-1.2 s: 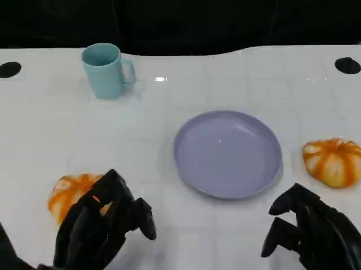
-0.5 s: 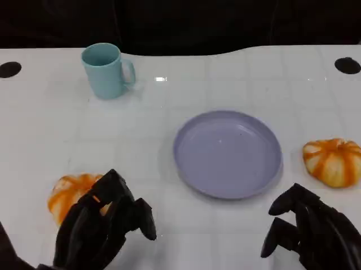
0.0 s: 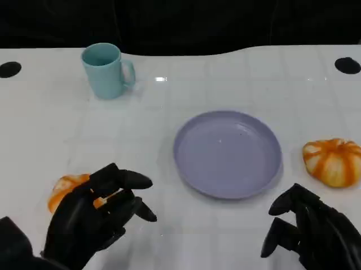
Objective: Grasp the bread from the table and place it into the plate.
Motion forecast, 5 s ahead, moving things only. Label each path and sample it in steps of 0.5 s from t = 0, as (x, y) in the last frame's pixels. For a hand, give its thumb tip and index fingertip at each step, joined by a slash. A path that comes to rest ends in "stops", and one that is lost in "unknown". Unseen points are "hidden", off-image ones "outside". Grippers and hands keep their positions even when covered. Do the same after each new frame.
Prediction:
orange striped bread bun: (82, 201) (82, 201) (82, 201) (82, 201) (83, 201) (84, 200) (86, 199) (89, 193) (105, 176) (126, 157) (149, 138)
left robot hand: (156, 220)/(151, 183) (147, 226)/(155, 170) (117, 233)/(133, 160) (99, 234)/(114, 171) (91, 230)/(106, 178) (89, 223)/(104, 182) (90, 217)/(103, 182) (94, 209)/(102, 178) (116, 185)/(114, 158) (137, 164)/(134, 136) (157, 145)/(156, 115)

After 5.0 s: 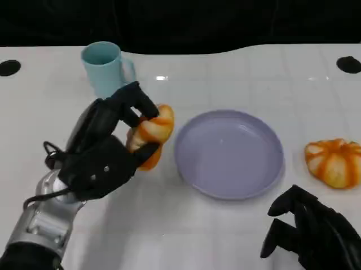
orange striped bread bun: (149, 138) (185, 125) (210, 129) (214, 136) (217, 144) (217, 146) (216, 148) stops
left robot hand: (157, 145)/(156, 115) (193, 134)/(196, 106) (210, 142)/(225, 116) (215, 150)/(234, 109) (219, 157)/(244, 102) (219, 159)/(240, 100) (218, 161)/(235, 97) (217, 161)/(229, 97) (208, 159)/(217, 107) (192, 165)/(198, 141) (177, 197)/(174, 169)

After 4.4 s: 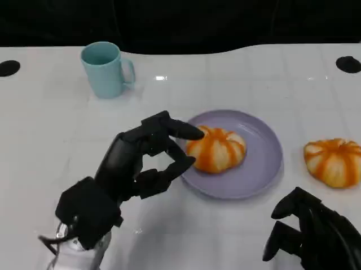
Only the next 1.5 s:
left robot hand: (195, 159)/(203, 135) (180, 191)/(179, 163) (165, 222)/(155, 191) (153, 247)/(135, 213)

